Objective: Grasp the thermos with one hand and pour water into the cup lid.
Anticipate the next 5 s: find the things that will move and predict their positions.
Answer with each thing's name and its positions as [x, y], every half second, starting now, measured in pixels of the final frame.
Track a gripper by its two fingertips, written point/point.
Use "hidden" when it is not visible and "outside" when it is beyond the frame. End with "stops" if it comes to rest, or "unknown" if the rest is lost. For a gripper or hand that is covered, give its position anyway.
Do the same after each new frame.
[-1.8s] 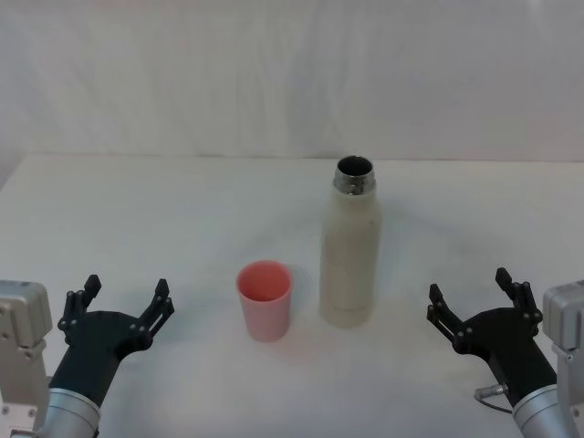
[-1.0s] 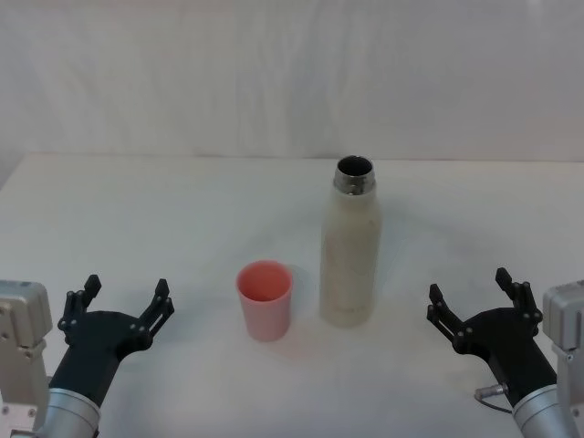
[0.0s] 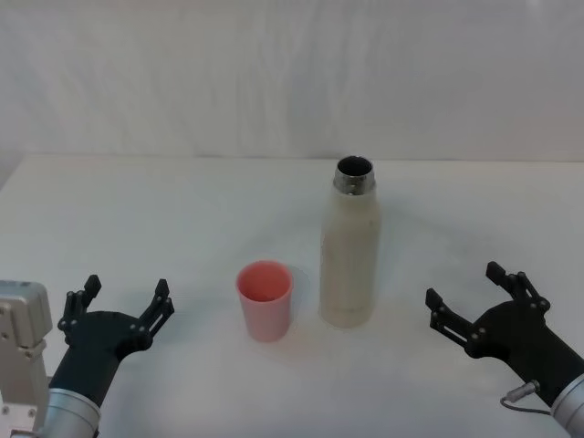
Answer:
robot's right gripper: [431, 294]/[489, 271] [400, 297]/[452, 270] [365, 284]/[415, 258] [355, 266]/[405, 243] [345, 260]/[394, 237] [339, 256]/[388, 234] [334, 251]/[382, 229] [329, 246]/[378, 224] [325, 244]/[373, 223] [320, 243]/[369, 222] [316, 244]/[364, 223]

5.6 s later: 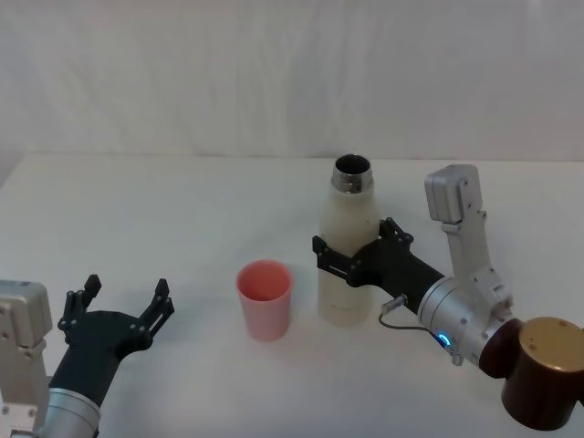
cream thermos bottle: [349, 244] [349, 244] [360, 236] [362, 232] [365, 227] [365, 224] [362, 227] [357, 231] [356, 234] [355, 237] [353, 238]
robot's right gripper: [317, 242]/[363, 222] [317, 242]/[363, 223] [328, 235]/[376, 213] [351, 224]/[401, 196] [348, 231]/[395, 192] [339, 242]/[379, 196] [336, 247]/[368, 199] [329, 252]/[356, 202] [329, 255]/[351, 205] [330, 259]/[350, 209] [329, 262]/[346, 211]

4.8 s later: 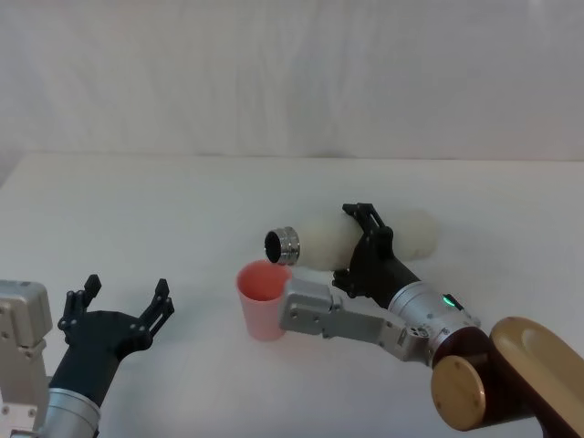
cream thermos bottle: [354, 239] [350, 238] [351, 235] [352, 232] [353, 229] [349, 228] [349, 228] [352, 225] stops
robot's right gripper: [330, 262]/[348, 212] [327, 260]/[342, 210] [328, 257]/[340, 207] [332, 255]/[344, 205] [332, 253]/[341, 203] [329, 252]/[337, 203] [330, 252]/[337, 203] [332, 250]/[338, 201] stops

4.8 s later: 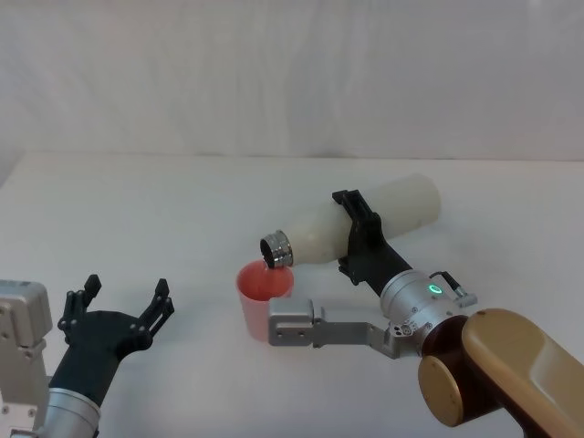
cream thermos bottle: [352, 223] [353, 222] [353, 222] [354, 222] [356, 223] [372, 220] [397, 214] [403, 215] [386, 228] [367, 238] [357, 242]
robot's right gripper: [333, 248]/[338, 199] [333, 247]/[338, 199] [334, 247]/[338, 198] [334, 247]/[339, 198] [332, 246]/[343, 196] [343, 238]/[373, 187] [370, 231]/[413, 184] [377, 225]/[429, 188] [350, 232]/[400, 206] [331, 235]/[380, 214] [326, 238]/[374, 219]

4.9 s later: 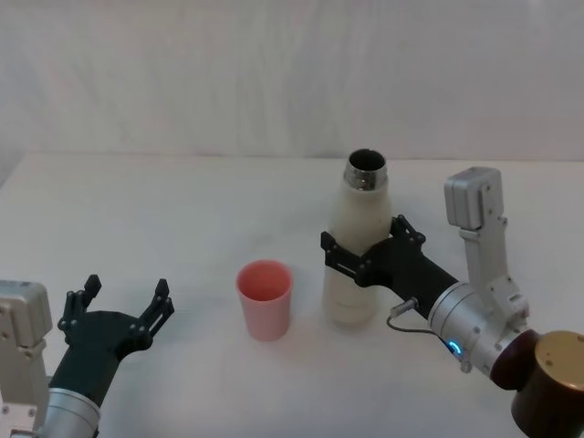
cream thermos bottle: [358, 241] [356, 244] [354, 247] [353, 249] [353, 251] [353, 252] stops
robot's right gripper: [326, 237]/[374, 218] [325, 241]/[372, 222] [323, 244]/[370, 225] [321, 249]/[368, 229] [320, 249]/[369, 229] [321, 249]/[370, 229] [321, 249]/[369, 229] [333, 253]/[382, 232] [335, 259]/[384, 236] [355, 275]/[405, 251] [373, 314]/[425, 287]

